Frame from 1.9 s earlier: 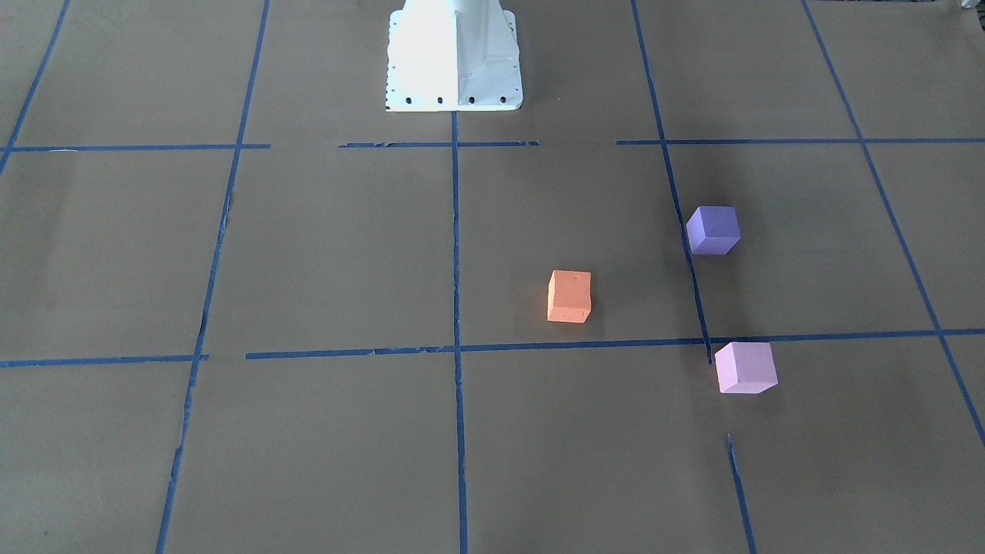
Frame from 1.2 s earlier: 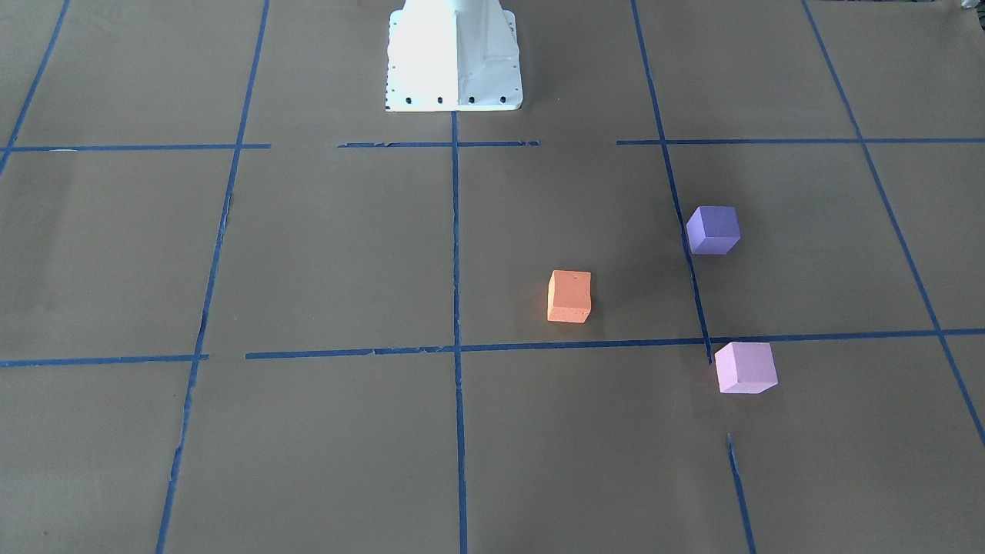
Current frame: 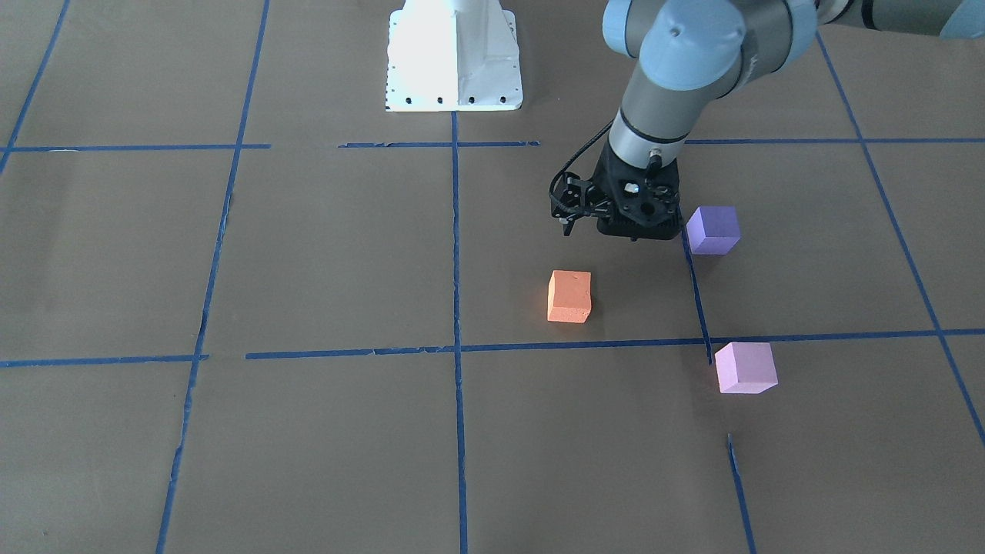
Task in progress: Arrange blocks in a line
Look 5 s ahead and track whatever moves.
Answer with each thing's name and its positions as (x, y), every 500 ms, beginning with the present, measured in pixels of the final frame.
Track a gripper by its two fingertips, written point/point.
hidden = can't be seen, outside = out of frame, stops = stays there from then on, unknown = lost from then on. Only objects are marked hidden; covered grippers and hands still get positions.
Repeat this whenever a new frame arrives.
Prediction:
orange block: (569, 295) (569, 295) (569, 295) (569, 295) (569, 295) (577, 288) (597, 269) (629, 258) (708, 276) (725, 284) (730, 290)
robot's left gripper: (632, 235)/(570, 228) (607, 273)/(549, 271) (604, 287)/(548, 286) (596, 293)/(541, 292) (594, 302)/(541, 301) (585, 306)/(545, 305) (590, 278)/(555, 278) (676, 253)/(638, 254) (730, 280)/(696, 277) (741, 301)/(709, 300) (745, 304)/(713, 304)

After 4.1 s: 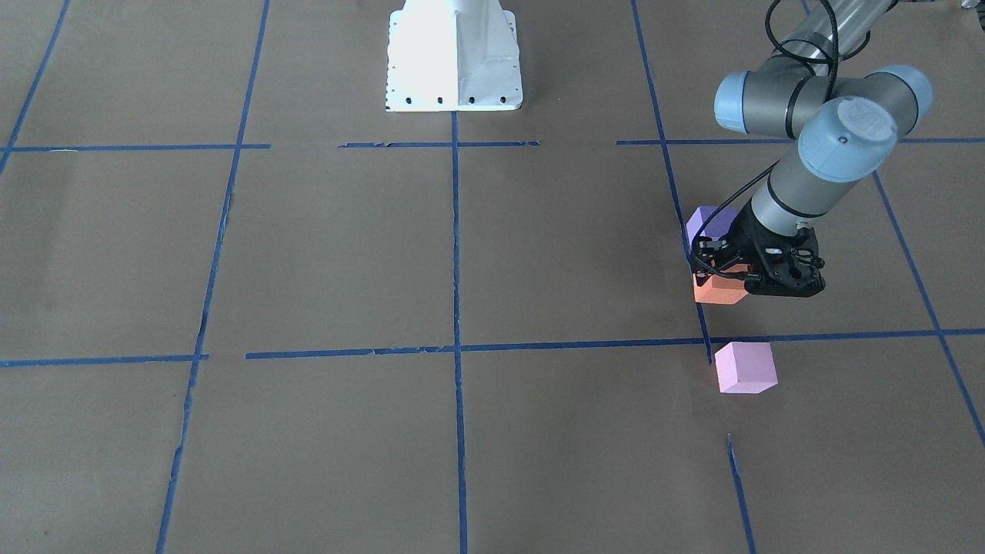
orange block: (720, 279) (725, 285) (730, 291) stops
robot's left gripper: (732, 285)/(699, 283) (743, 302)/(710, 301) (746, 304)/(714, 304) (749, 305)/(717, 305) (754, 301)/(709, 301) (763, 298)/(710, 298) (832, 288)/(768, 283) outside/(944, 265) outside outside outside

